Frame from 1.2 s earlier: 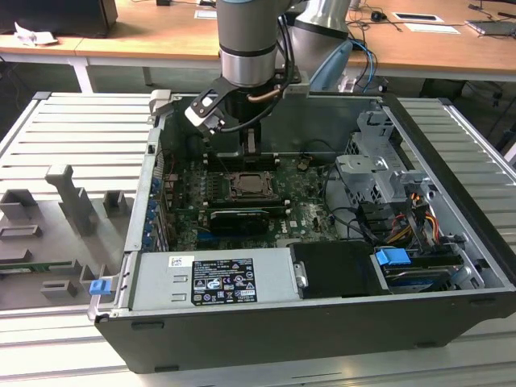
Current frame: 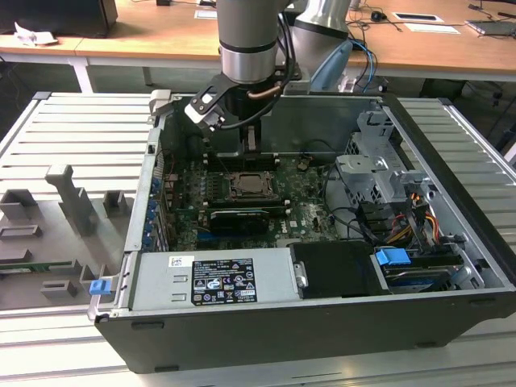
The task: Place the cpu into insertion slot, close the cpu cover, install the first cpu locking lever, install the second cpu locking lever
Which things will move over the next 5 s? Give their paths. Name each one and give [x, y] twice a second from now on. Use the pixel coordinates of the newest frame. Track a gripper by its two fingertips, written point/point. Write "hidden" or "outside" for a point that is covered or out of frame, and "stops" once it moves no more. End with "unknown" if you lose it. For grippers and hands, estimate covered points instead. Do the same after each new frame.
gripper: [251, 169]/[251, 169] [251, 168]/[251, 168] [251, 167]/[251, 166] [251, 165]/[251, 165] [251, 162]/[251, 162] [252, 157]/[252, 157] stops

